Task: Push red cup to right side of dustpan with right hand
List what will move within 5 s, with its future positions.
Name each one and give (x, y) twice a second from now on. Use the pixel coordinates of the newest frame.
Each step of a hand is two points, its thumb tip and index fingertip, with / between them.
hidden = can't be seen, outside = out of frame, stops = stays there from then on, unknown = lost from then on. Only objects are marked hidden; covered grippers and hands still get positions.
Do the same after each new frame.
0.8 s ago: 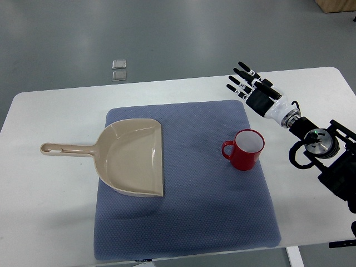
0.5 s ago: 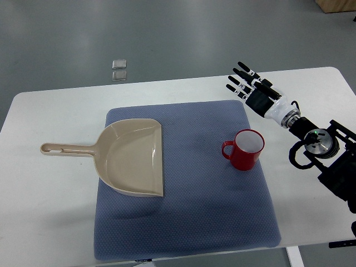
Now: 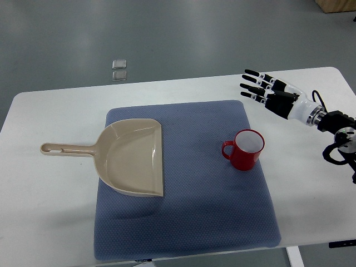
red cup: (245, 150) (245, 150) (245, 150) (245, 150) (245, 150) (245, 150) (245, 150) (238, 153) (222, 159) (204, 164) (190, 167)
right robot hand: (267, 83)/(245, 71) (273, 104)/(256, 85) (279, 126)/(267, 99) (282, 145)/(273, 113) (270, 155)/(262, 124) (257, 159)/(248, 127) (245, 161)/(236, 129) (234, 164)/(224, 132) (216, 171)/(205, 137) (199, 174)/(187, 140) (187, 177)/(175, 142)

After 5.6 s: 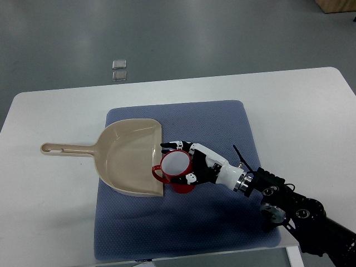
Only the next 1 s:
right robot hand: (171, 180)/(161, 145) (179, 164)/(170, 129) (186, 147)/(179, 113)

